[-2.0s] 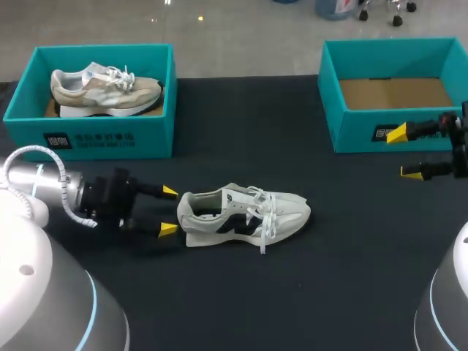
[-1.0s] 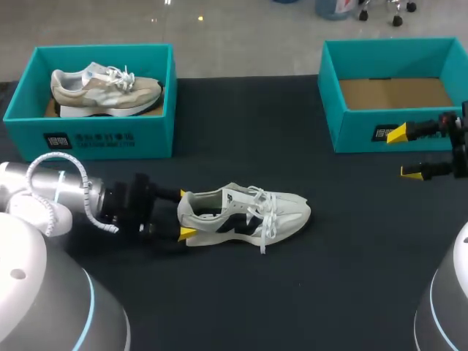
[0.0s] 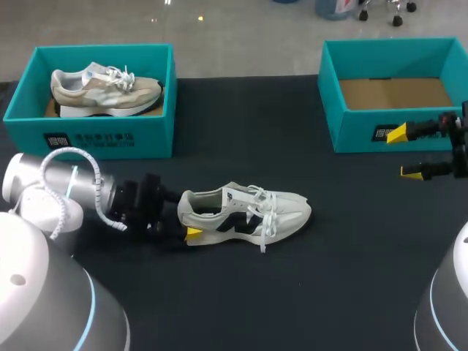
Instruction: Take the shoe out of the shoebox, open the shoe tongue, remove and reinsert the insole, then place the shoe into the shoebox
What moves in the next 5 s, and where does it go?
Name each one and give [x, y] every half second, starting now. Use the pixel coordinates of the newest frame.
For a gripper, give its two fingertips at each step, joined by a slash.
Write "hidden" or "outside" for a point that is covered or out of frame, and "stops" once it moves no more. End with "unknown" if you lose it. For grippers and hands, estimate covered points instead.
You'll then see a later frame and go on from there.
right gripper: [387, 142]/[401, 174] [387, 142]/[401, 174] [387, 142]/[401, 174] [344, 152]/[364, 183] [311, 163]/[338, 191] [280, 175]/[313, 199] [256, 188]/[292, 209] [232, 201]/[272, 219] [215, 212]/[257, 227] [213, 212]/[255, 222] [212, 197]/[260, 203]

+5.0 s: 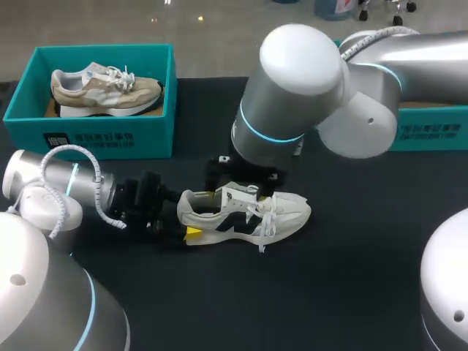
right gripper: [212, 197]/[260, 203] [210, 201]/[257, 200] [207, 204]/[254, 198] [208, 207]/[252, 197] [215, 212]/[254, 203] [222, 212]/[258, 204] [229, 206]/[261, 200] [236, 201]/[264, 197] [246, 195]/[267, 193] [262, 193]/[272, 192] [282, 197]/[288, 198]

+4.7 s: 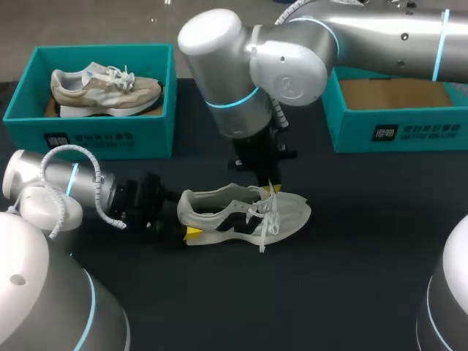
right gripper: [269, 192]/[275, 193] [290, 201]/[297, 201] [285, 200]/[307, 203] [273, 194]/[298, 189] [261, 189]/[287, 173] [249, 183]/[275, 157] [244, 187]/[265, 156] [244, 189]/[261, 157] [243, 191]/[257, 160] [241, 195]/[252, 165] [240, 198]/[246, 169]

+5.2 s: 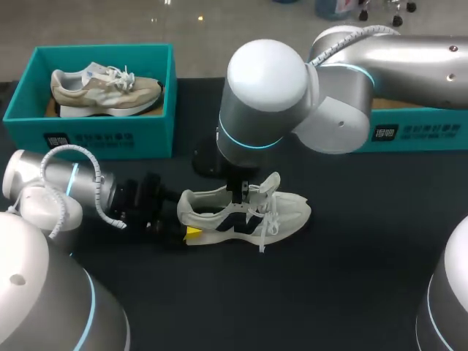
right gripper: [239, 200]/[244, 170] [235, 202]/[239, 175] [225, 206]/[228, 181] [223, 213]/[224, 190] [226, 217]/[226, 196] [227, 220]/[226, 200] [228, 223]/[227, 204] [231, 221]/[230, 202] [234, 217]/[234, 198] [237, 213]/[237, 195] [230, 221]/[230, 203]

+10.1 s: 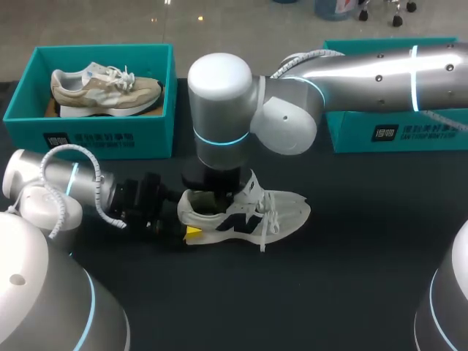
black insole with white logo: [244, 218] [244, 218] [244, 218] [245, 215] [246, 211] [246, 208] [240, 206] [232, 202] [224, 199] [219, 198] [218, 199]
right gripper: [222, 221]/[223, 204] [222, 221]/[223, 208] [222, 215]/[223, 210] [230, 212]/[231, 207] [239, 206]/[239, 201] [239, 198]/[238, 194] [228, 192]/[227, 188] [218, 184]/[216, 181] [209, 179]/[208, 176] [204, 183]/[202, 174] [203, 189]/[199, 170]

